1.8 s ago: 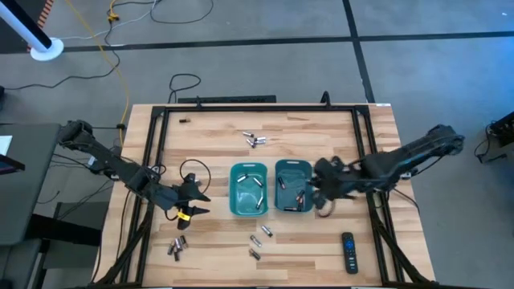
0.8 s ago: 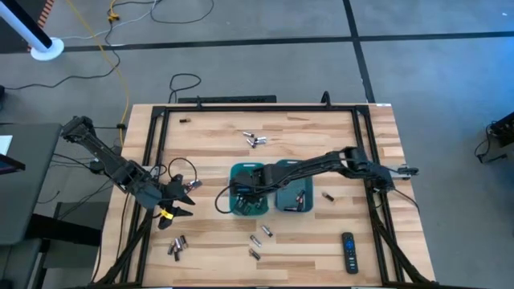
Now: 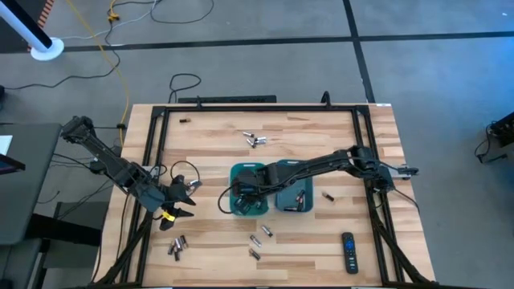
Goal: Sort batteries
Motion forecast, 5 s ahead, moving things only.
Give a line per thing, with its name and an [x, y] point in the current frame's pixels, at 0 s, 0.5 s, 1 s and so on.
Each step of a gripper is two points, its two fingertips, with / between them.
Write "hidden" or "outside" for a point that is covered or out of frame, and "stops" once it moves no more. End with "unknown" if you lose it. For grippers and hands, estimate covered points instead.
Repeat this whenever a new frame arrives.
robot's left gripper: [196, 206]/[194, 215] [198, 208]/[197, 217] [211, 218]/[210, 228] [234, 236]/[233, 247] [254, 249]/[252, 259] [255, 254]/[254, 261] [253, 256]/[252, 259] [269, 249]/[269, 252] [288, 199]/[288, 202] [291, 177]/[292, 179] [291, 175]/[292, 182]
robot's right gripper: [246, 197]/[251, 192] [255, 193]/[259, 187] [284, 206]/[288, 201] [316, 230]/[320, 224] [331, 243]/[335, 238] [333, 245]/[336, 240] [333, 245]/[336, 240] [333, 246]/[336, 241] [330, 244]/[333, 239] [324, 236]/[328, 231] [322, 232]/[326, 227]

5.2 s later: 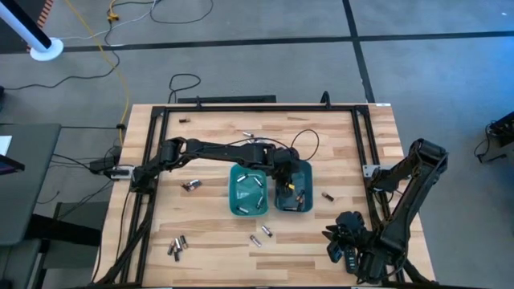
robot's left gripper: [291, 175]/[292, 182] [276, 185]/[278, 191] [264, 211]/[265, 218] [227, 214]/[230, 221] [178, 226]/[185, 229] [182, 227]/[187, 230] [181, 237]/[182, 244] [182, 239]/[177, 245] [185, 236]/[179, 240] stops
robot's right gripper: [322, 232]/[326, 227] [319, 233]/[323, 228] [313, 238]/[316, 233] [311, 242]/[315, 236] [309, 246]/[313, 241] [309, 248]/[312, 242] [309, 248]/[312, 242] [306, 244]/[310, 240] [299, 239]/[303, 236] [296, 238]/[300, 235] [295, 237]/[299, 234]

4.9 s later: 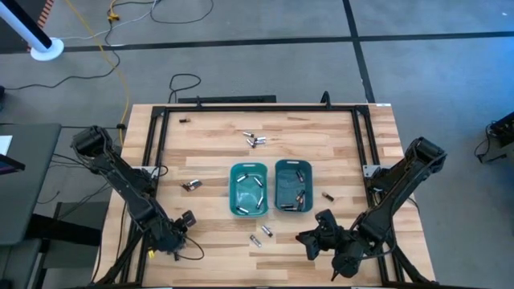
robot's left gripper: [186, 237]/[180, 241] [184, 238]/[182, 239] [188, 232]/[186, 233] [204, 203]/[203, 205] [237, 185]/[237, 187] [282, 180]/[282, 182] [287, 183]/[288, 186] [286, 182]/[287, 188] [290, 177]/[292, 184] [275, 173]/[276, 181] [264, 176]/[265, 184]
robot's right gripper: [295, 237]/[299, 235] [294, 235]/[298, 233] [297, 240]/[301, 236] [313, 241]/[317, 237] [328, 241]/[331, 236] [332, 230]/[335, 225] stops

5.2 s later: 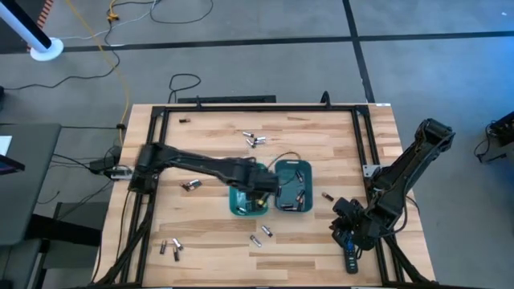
robot's left gripper: [256, 182]/[257, 189] [214, 184]/[218, 190] [189, 181]/[193, 186] [192, 179]/[196, 184] [196, 180]/[199, 186] [198, 183]/[201, 189] [200, 181]/[204, 186] [197, 177]/[201, 182] [194, 179]/[198, 184] [196, 180]/[197, 181] [208, 166]/[209, 167]
robot's right gripper: [329, 229]/[332, 224] [327, 226]/[330, 222] [322, 220]/[326, 217] stops

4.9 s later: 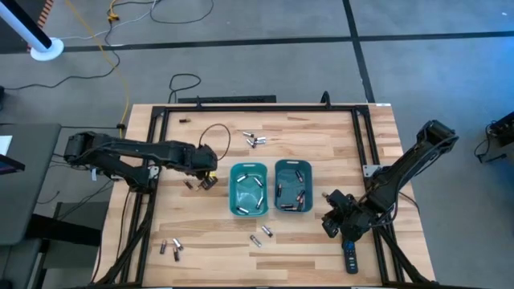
black handheld controller: hidden hidden hidden hidden hidden hidden hidden hidden hidden [169, 284] [170, 268]
robot's left gripper: [206, 167]/[207, 169] [230, 164]/[232, 166] [250, 182]/[251, 184] [252, 183]/[253, 186] [251, 181]/[254, 186] [251, 180]/[254, 185] [251, 181]/[254, 185] [250, 182]/[252, 186] [239, 145]/[241, 150] [205, 115]/[207, 118] [188, 118]/[189, 122]
robot's right gripper: [322, 220]/[325, 216] [322, 220]/[325, 216] [321, 220]/[324, 216] [321, 220]/[324, 216] [321, 220]/[324, 216] [321, 220]/[324, 216] [321, 220]/[324, 217] [320, 221]/[323, 218] [320, 221]/[323, 218] [317, 217]/[321, 214] [313, 208]/[317, 205]

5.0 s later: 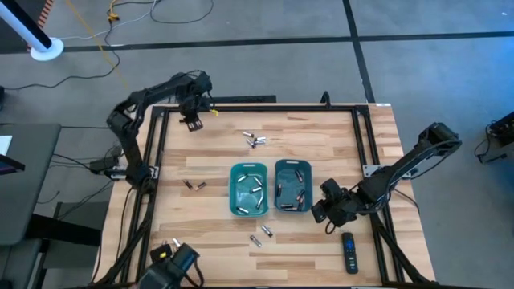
black handheld controller: [170, 268] [172, 263] [172, 262] [174, 264] [177, 269] [183, 285] hidden hidden hidden hidden hidden
robot's left gripper: [188, 118]/[189, 122] [185, 115]/[186, 119] [181, 122]/[182, 126] [182, 127]/[182, 129] [190, 128]/[191, 130] [204, 129]/[204, 130] [217, 134]/[218, 135] [219, 137]/[220, 138] [219, 137]/[220, 139] [227, 139]/[228, 140] [250, 150]/[250, 152]

